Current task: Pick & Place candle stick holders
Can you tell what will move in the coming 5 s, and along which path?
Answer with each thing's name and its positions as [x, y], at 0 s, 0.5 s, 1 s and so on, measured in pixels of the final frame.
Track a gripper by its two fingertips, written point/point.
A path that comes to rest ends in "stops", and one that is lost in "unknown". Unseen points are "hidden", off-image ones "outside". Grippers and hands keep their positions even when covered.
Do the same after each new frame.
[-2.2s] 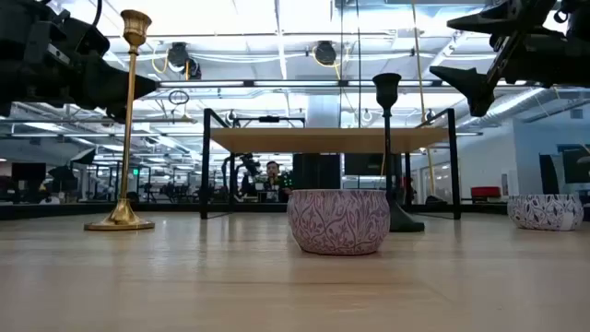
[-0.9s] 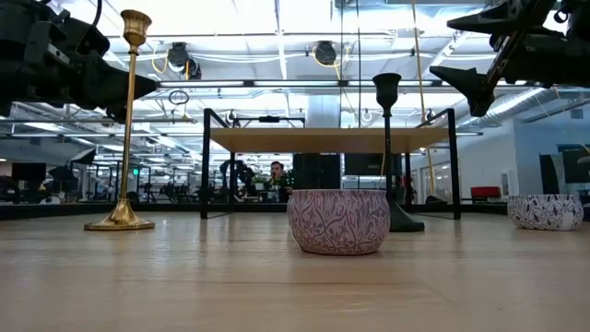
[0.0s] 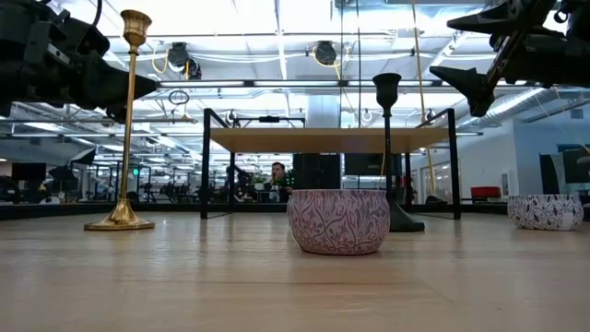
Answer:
robot's left gripper: [155, 86]/[154, 85] [155, 86]/[154, 85] [155, 86]/[154, 85] [155, 85]/[154, 85] [155, 86]/[154, 85] [155, 85]/[154, 85] [155, 86]/[154, 85] [155, 85]/[154, 85] [155, 85]/[154, 85] [155, 86]/[154, 85] [156, 71]/[155, 69]
robot's right gripper: [443, 43]/[430, 84] [443, 43]/[430, 84] [443, 43]/[430, 84] [443, 43]/[430, 84] [443, 43]/[430, 84] [443, 44]/[430, 84] [443, 44]/[430, 84] [443, 43]/[430, 84] [443, 43]/[430, 84] [444, 42]/[430, 82] [432, 73]/[438, 99]

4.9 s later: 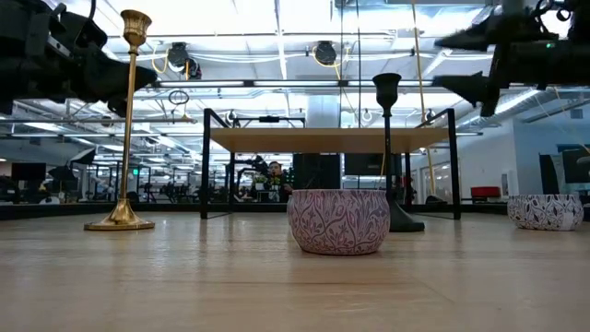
gold candlestick holder: [127, 122] [127, 122] [127, 122] [127, 122] [127, 122] [130, 122] [155, 75] [224, 26] [251, 44] [256, 76] [252, 82]
robot's left gripper: [156, 74]/[155, 72] [156, 73]/[155, 71] [157, 73]/[145, 63] [133, 95]/[112, 82] [142, 73]/[122, 61] [148, 72]/[145, 70] [171, 21]/[169, 19] outside [257, 6]/[258, 5] [258, 56]/[259, 54] [255, 62]/[257, 61]
robot's right gripper: [432, 65]/[435, 94] [437, 86]/[451, 107] [431, 79]/[441, 101] [440, 54]/[430, 83] [437, 59]/[428, 87] [437, 59]/[428, 87] [431, 68]/[429, 94] [428, 80]/[427, 104] [431, 74]/[423, 94] [429, 85]/[421, 104] [429, 87]/[421, 105]

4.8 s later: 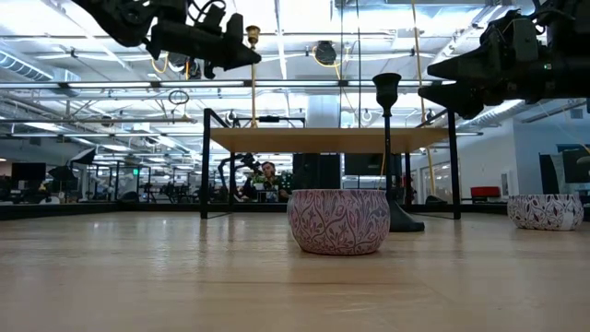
black candlestick holder: [388, 153] [388, 153] [388, 153] [388, 153] [388, 153] [388, 153] [388, 153] [388, 153] [382, 149] [249, 159] [23, 189]
robot's left gripper: [256, 57]/[257, 56] [255, 64]/[257, 62] [252, 74]/[259, 69] [226, 53]/[232, 47] outside outside outside outside outside outside [189, 3]/outside
robot's right gripper: [429, 87]/[421, 105] [429, 87]/[421, 105] [429, 86]/[421, 106] [446, 83]/[425, 107] [446, 98]/[421, 121] [413, 122]/[393, 141] [389, 140]/[378, 150] [375, 114]/[369, 123] [370, 122]/[369, 123] [360, 21]/[360, 22] [307, 27]/[307, 29]

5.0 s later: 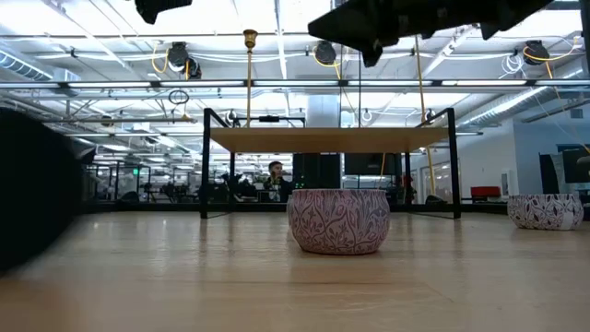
black candlestick holder: [23, 189] hidden hidden hidden hidden hidden hidden [103, 51] [218, 16] [304, 4] [321, 7]
robot's left gripper: [189, 3]/outside [114, 77]/[64, 58] [130, 92]/[98, 68] [5, 123]/outside outside outside outside [117, 71]/[114, 69] outside outside outside
robot's right gripper: [307, 27]/[307, 29] [306, 27]/[307, 41] [305, 24]/[307, 38] [306, 28]/[307, 41] [307, 34]/[308, 47] [307, 33]/[308, 46] [307, 33]/[308, 46] [307, 33]/[308, 45] [308, 14]/[308, 27] outside outside

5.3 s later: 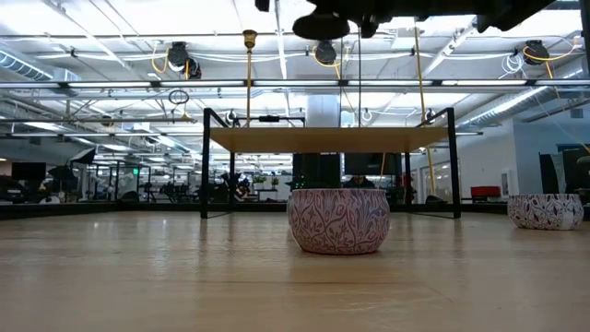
black candlestick holder: [323, 9] [326, 17] [325, 18] [318, 60] [312, 97] [313, 104] stops
robot's left gripper: outside [314, 15]/[318, 11] outside outside outside outside outside outside outside outside outside
robot's right gripper: outside [308, 18]/[309, 19] [315, 30]/[315, 31] [307, 77]/[308, 77] [304, 111]/[304, 112] [306, 121]/[308, 122] [303, 111]/[312, 113] [322, 89]/[332, 93] [465, 73]/[443, 88] outside outside

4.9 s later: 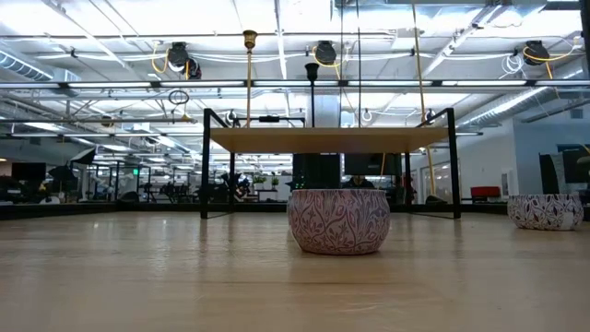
gold candlestick holder: hidden hidden hidden [436, 28] [369, 32] [367, 72] [372, 83] stops
robot's left gripper: outside outside outside outside outside outside outside outside outside outside [204, 9]/[203, 8]
robot's right gripper: outside outside outside outside outside [358, 62]/[358, 62] [364, 78]/[365, 78] [364, 81]/[365, 81] [361, 81]/[369, 84] [377, 73]/[387, 76] [397, 79]/[397, 90]

